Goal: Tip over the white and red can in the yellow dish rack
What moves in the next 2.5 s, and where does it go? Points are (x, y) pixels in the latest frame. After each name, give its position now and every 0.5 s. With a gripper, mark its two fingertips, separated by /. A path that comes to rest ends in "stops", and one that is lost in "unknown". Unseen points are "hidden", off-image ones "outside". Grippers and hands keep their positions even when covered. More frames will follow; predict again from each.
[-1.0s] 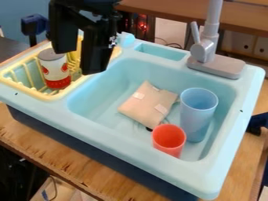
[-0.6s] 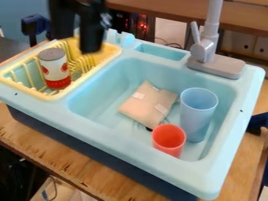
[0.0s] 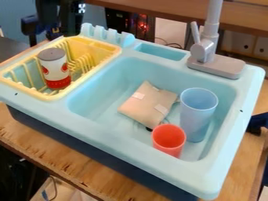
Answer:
white and red can: (55, 69) (55, 69) (55, 69) (48, 72) (41, 75) (33, 78)
black robot gripper: (50, 24)/(70, 36) (56, 25)/(74, 35) (57, 30)/(76, 39) (55, 43)/(74, 52) (52, 55)/(71, 65) (49, 68)/(69, 78)

